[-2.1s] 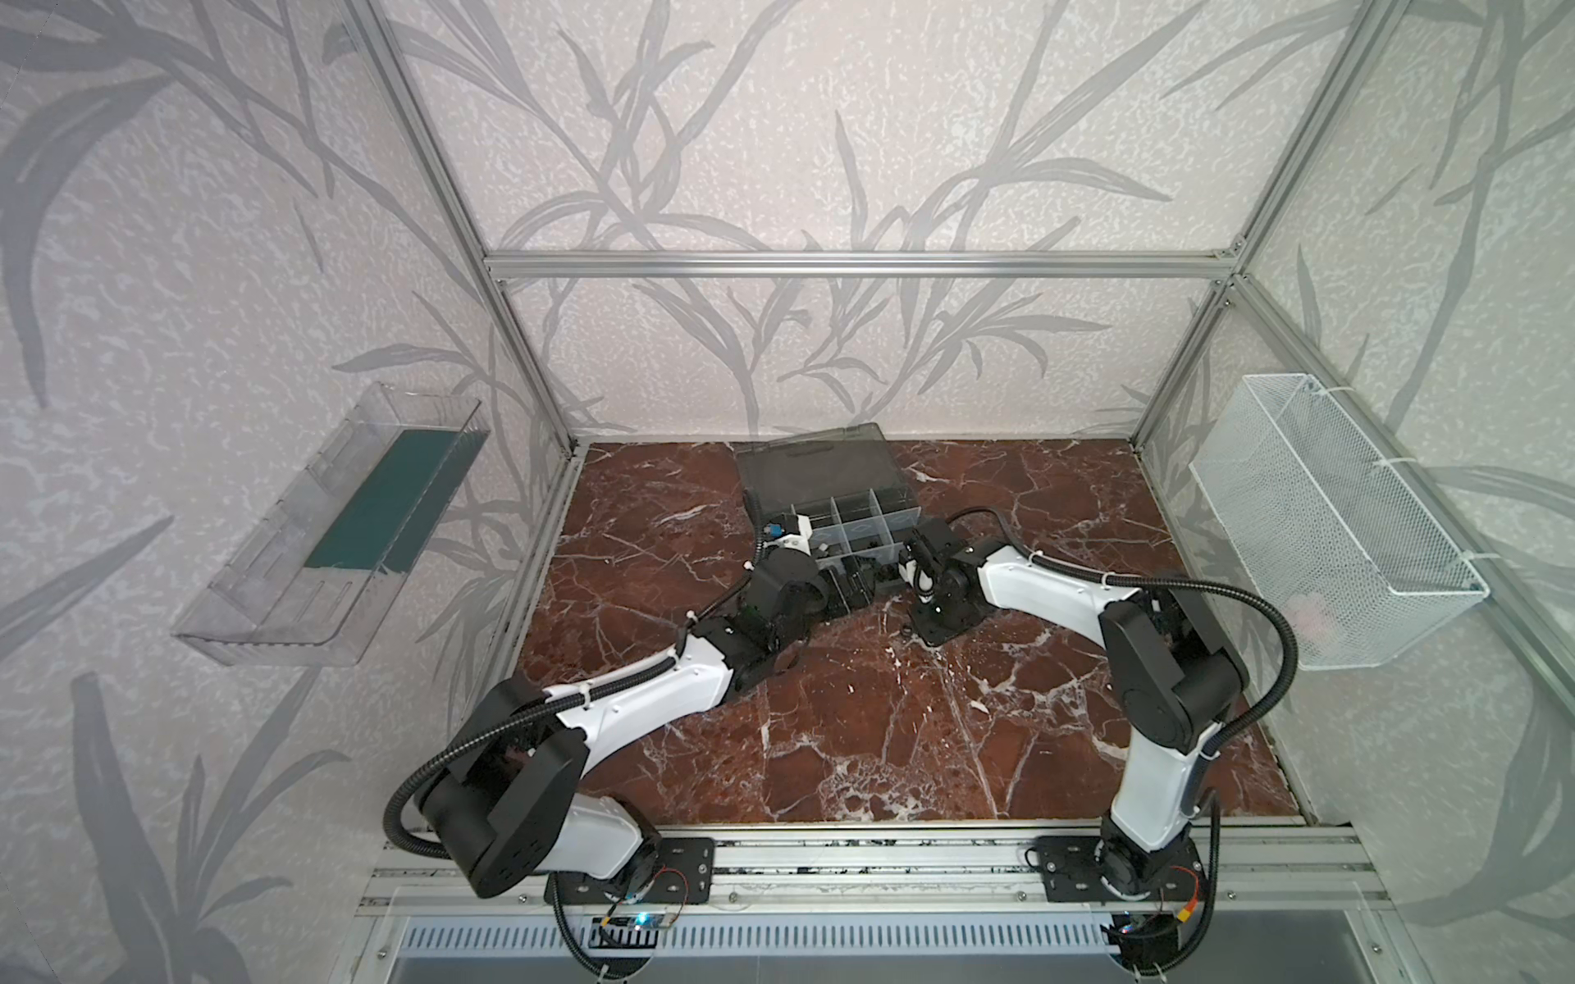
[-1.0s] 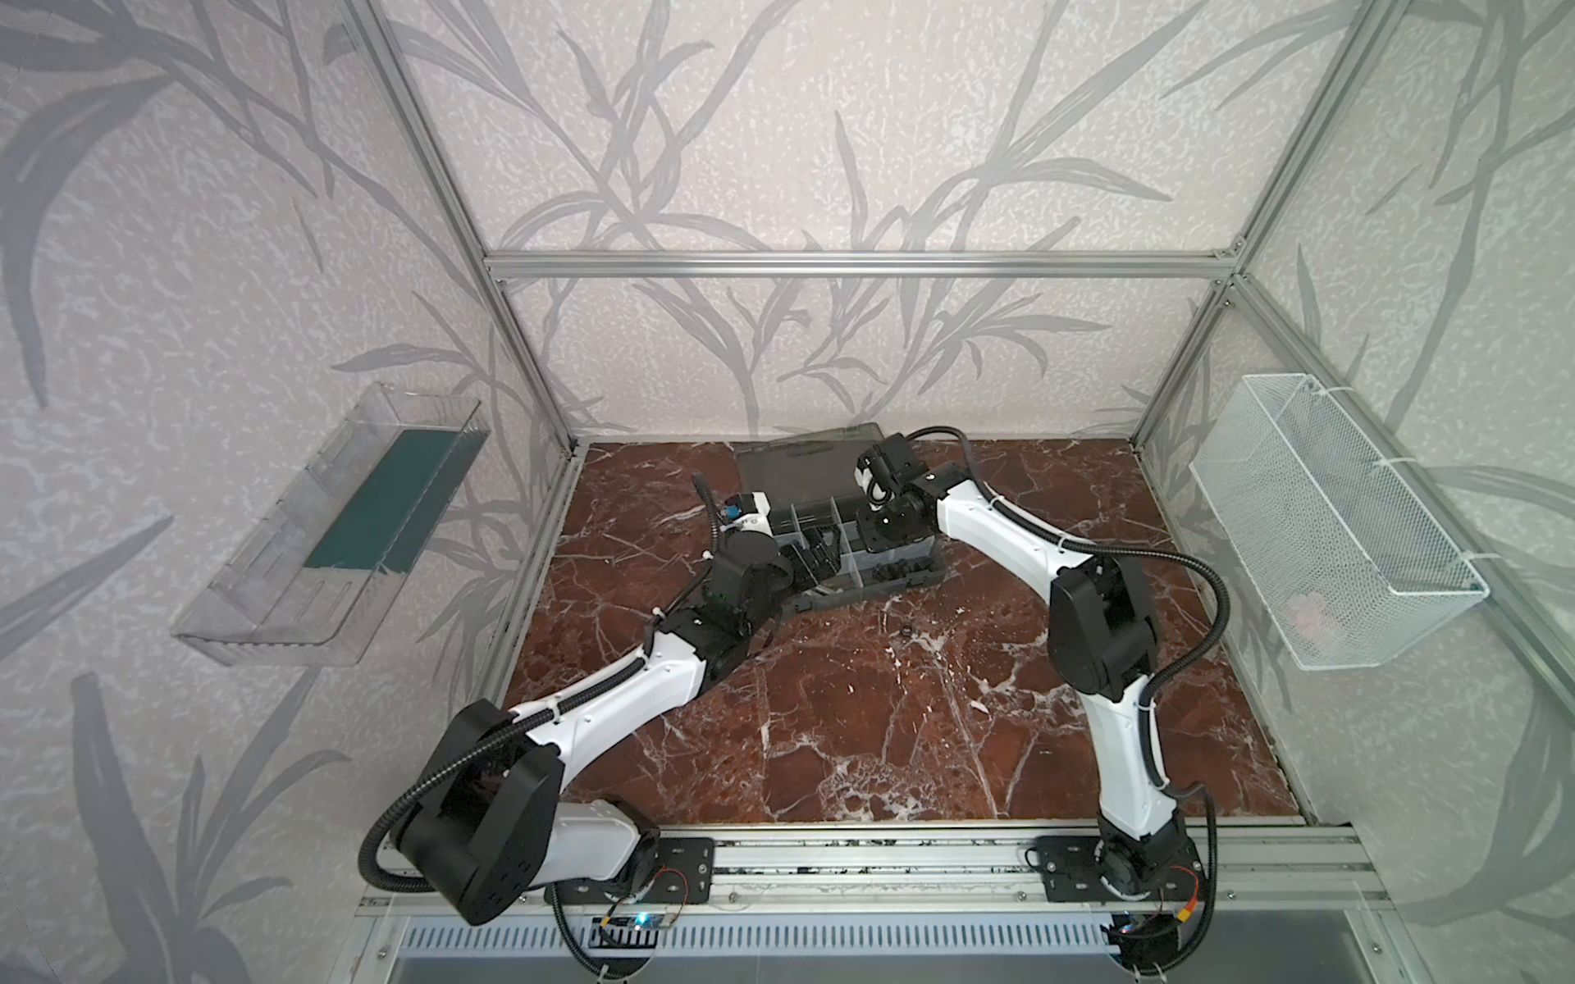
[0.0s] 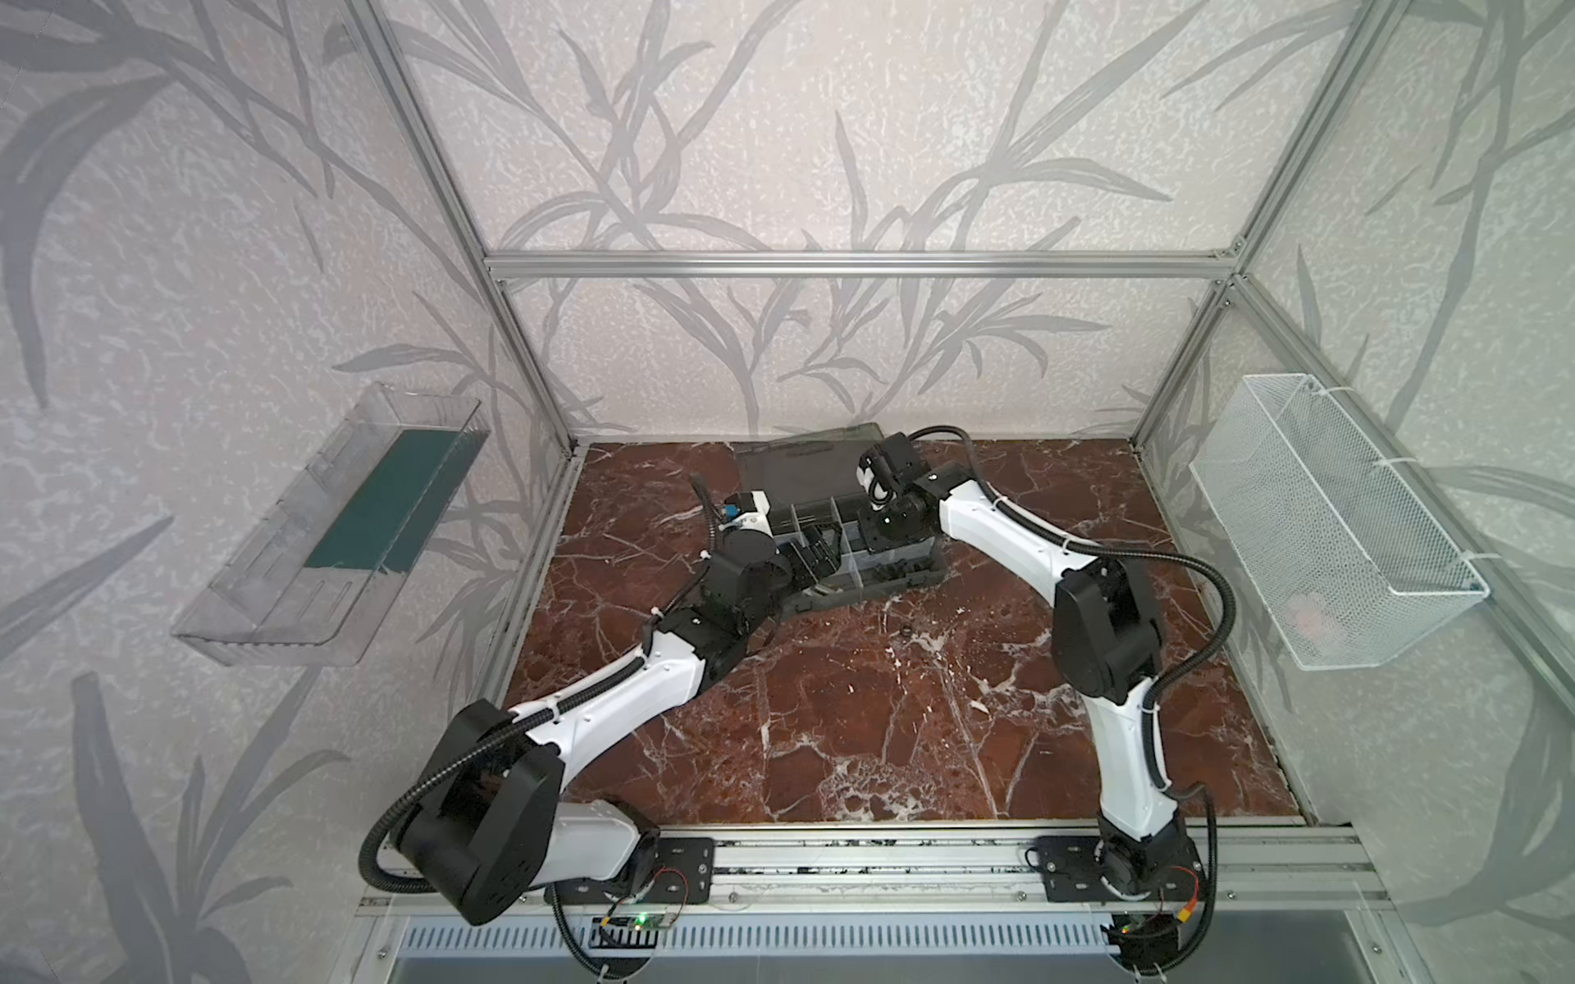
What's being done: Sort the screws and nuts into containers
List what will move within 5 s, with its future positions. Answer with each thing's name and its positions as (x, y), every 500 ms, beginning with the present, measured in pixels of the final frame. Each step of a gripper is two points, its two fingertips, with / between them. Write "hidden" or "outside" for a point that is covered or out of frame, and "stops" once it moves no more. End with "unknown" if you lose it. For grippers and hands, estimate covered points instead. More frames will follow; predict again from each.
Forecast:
robot's left gripper: (794, 547)/(837, 526) (818, 561)/(857, 537) (838, 571)/(867, 540) (837, 570)/(865, 538) (836, 568)/(864, 536) (835, 567)/(863, 536) (833, 564)/(861, 533) (828, 560)/(859, 532) (828, 537)/(866, 520) (824, 530)/(874, 522) (825, 548)/(875, 540)
robot's right gripper: (860, 540)/(879, 536) (903, 573)/(924, 566) (906, 633)/(929, 627) (896, 635)/(919, 630) (888, 634)/(909, 628) (892, 634)/(904, 630) (902, 633)/(912, 629) (954, 615)/(964, 613) (921, 534)/(931, 533) (879, 514)/(888, 514) (860, 525)/(868, 524)

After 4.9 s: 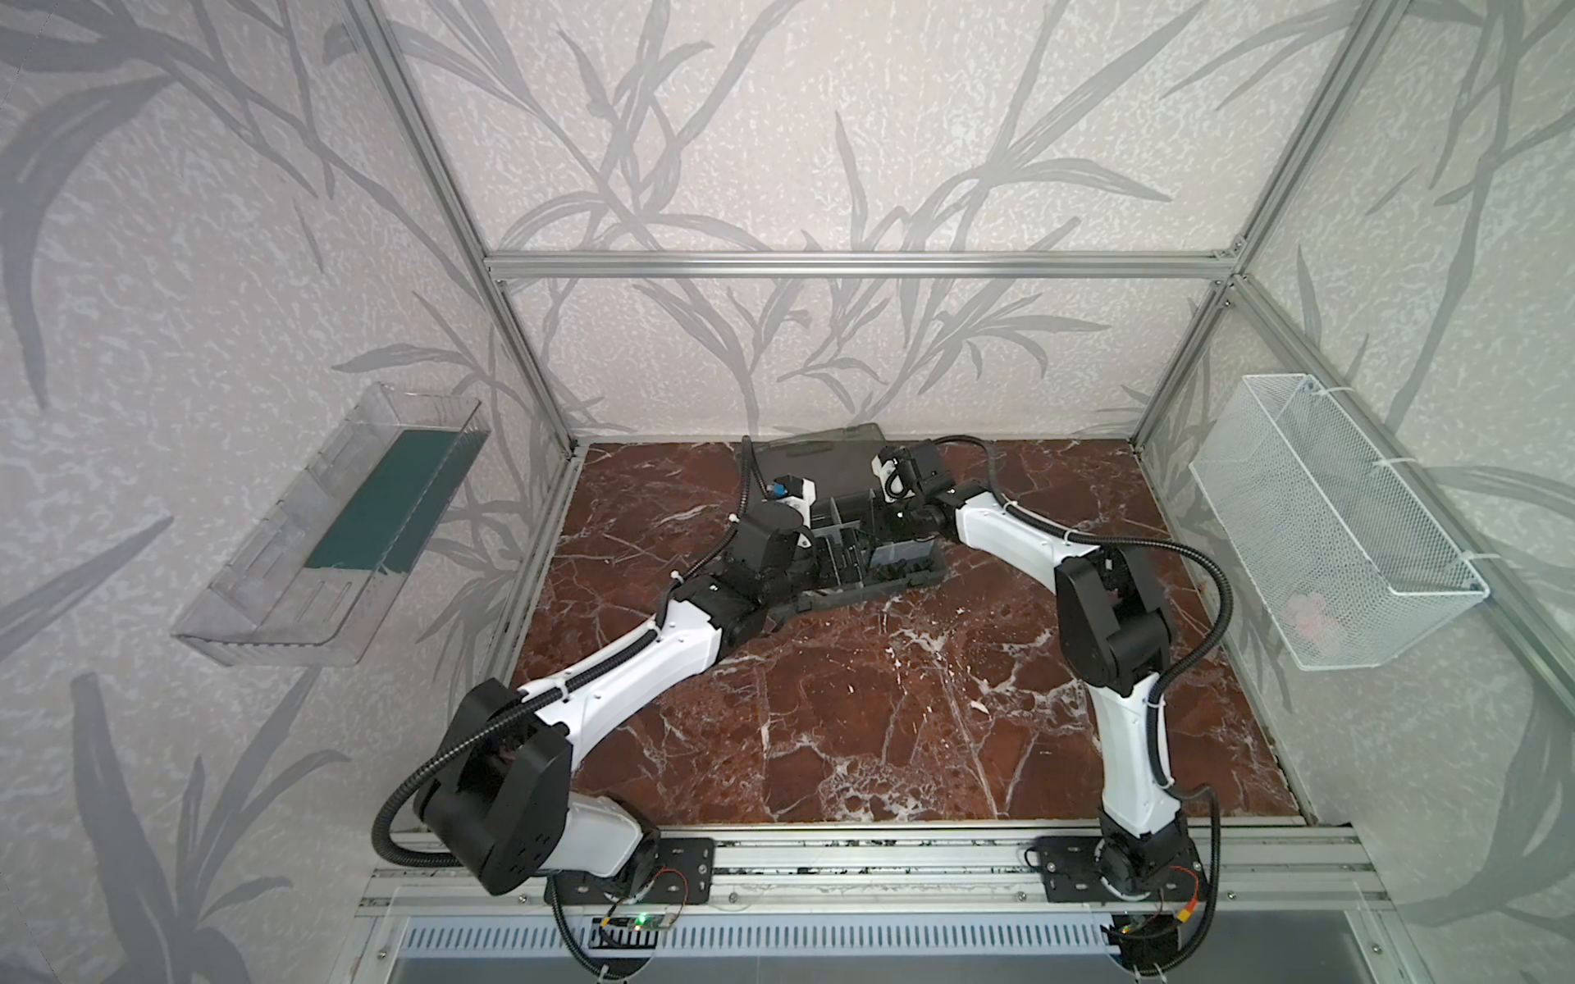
robot's left gripper: (825, 548)/(875, 540) (827, 551)/(876, 542) (829, 551)/(878, 541) (829, 550)/(878, 540) (831, 545)/(878, 534) (830, 543)/(878, 532) (830, 540)/(878, 530) (830, 540)/(878, 530) (820, 532)/(870, 525) (695, 502)/(753, 486) (592, 531)/(653, 512)
robot's right gripper: (861, 525)/(869, 525) (862, 529)/(870, 528) (861, 529)/(874, 529) (898, 519)/(915, 519) (929, 550)/(943, 550) (935, 563)/(938, 563) (951, 586)/(953, 586) (946, 599)/(948, 599) (945, 599)/(949, 599) (971, 555)/(991, 561) (1029, 551)/(1084, 571)

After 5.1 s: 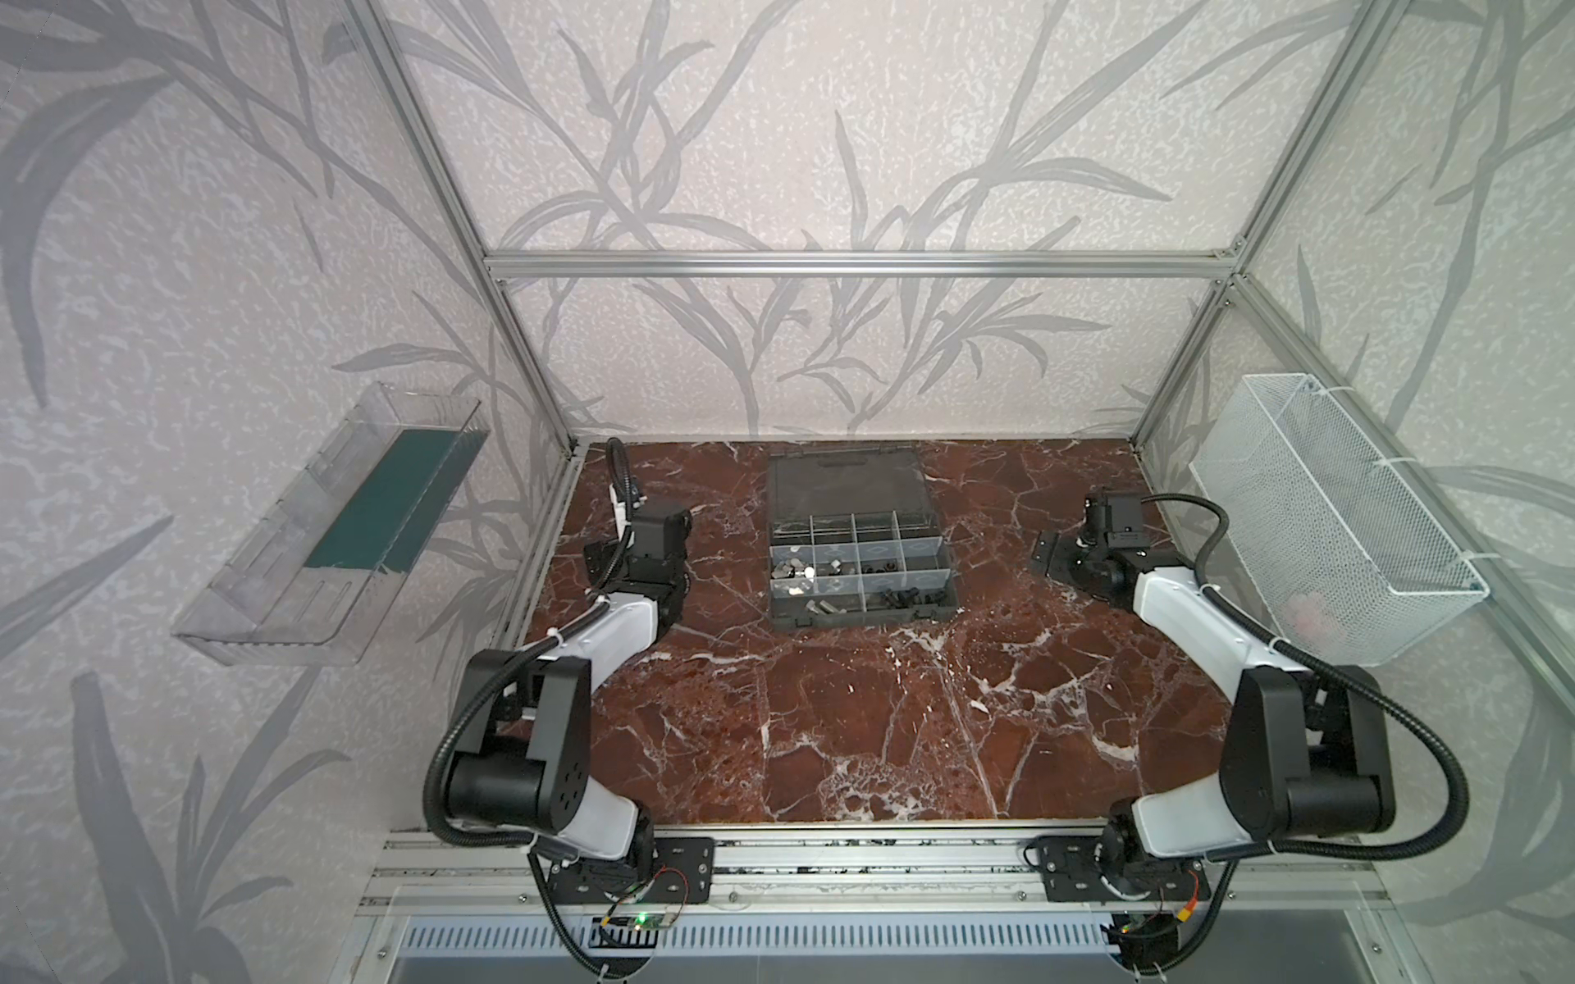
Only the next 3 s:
robot's left gripper: (592, 541)/(651, 525) (600, 566)/(656, 554) (598, 577)/(656, 561) (606, 593)/(665, 578) (608, 578)/(667, 564) stops
robot's right gripper: (1036, 554)/(1092, 573) (1047, 586)/(1106, 598) (1019, 578)/(1079, 577) stops

